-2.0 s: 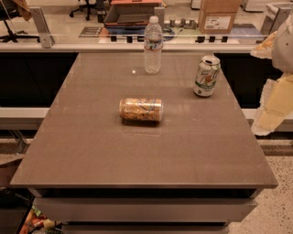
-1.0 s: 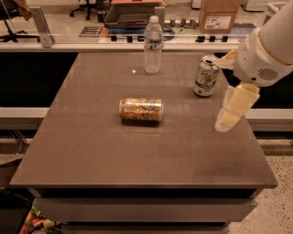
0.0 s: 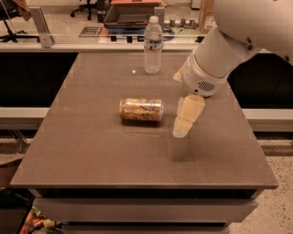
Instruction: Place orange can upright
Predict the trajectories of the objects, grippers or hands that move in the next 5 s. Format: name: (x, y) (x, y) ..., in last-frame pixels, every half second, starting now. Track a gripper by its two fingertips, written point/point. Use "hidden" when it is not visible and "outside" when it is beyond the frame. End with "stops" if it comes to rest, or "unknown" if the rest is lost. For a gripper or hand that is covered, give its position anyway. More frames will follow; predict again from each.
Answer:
orange can: (141, 110) (141, 110) (141, 110) (141, 110) (141, 110) (141, 109) (142, 108) (142, 108) (143, 106) (143, 99) (138, 92)
robot gripper: (179, 135)/(174, 78) (163, 132)/(160, 80) (153, 132)/(152, 84) (147, 133)/(147, 89) (146, 132)/(146, 91) (146, 127)/(146, 96) (146, 122)/(146, 101) (147, 122)/(147, 101) (148, 121)/(148, 100) (147, 115)/(148, 92) (142, 109)/(144, 85)

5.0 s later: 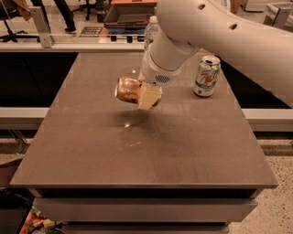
orange can: (138, 92) (134, 94) (131, 96) (132, 100) (133, 101) (133, 100) (134, 99) stops
robot gripper: (142, 109)/(144, 85) (137, 111)/(138, 86) (130, 113)/(134, 88) (128, 116)/(132, 91) (126, 116)/(132, 92) (126, 114)/(131, 91) (125, 113)/(131, 90) stops

